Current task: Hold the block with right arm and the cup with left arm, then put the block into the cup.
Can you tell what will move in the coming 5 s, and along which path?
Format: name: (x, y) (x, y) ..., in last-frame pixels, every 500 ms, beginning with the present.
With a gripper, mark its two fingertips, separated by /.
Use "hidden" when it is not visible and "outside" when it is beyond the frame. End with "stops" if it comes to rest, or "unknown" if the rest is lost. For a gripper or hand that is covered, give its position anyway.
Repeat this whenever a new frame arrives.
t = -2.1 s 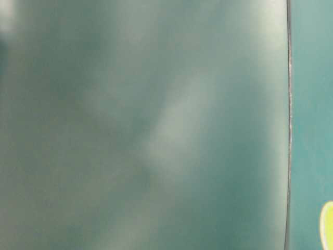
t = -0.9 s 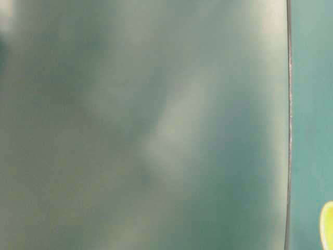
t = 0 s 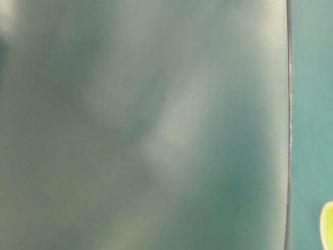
yellow plastic cup: (328, 226) (329, 221) (326, 202) (321, 143) (316, 103) (317, 102) (316, 100) (315, 97) stops
orange block: hidden hidden hidden hidden hidden (293, 6) (276, 48) (251, 109) hidden hidden hidden
right gripper: outside (332, 229)/(332, 225) (332, 206)/(332, 201) (332, 146)/(332, 146) (332, 96)/(332, 104) (332, 96)/(332, 103) (332, 94)/(332, 101) (332, 91)/(332, 98) stops

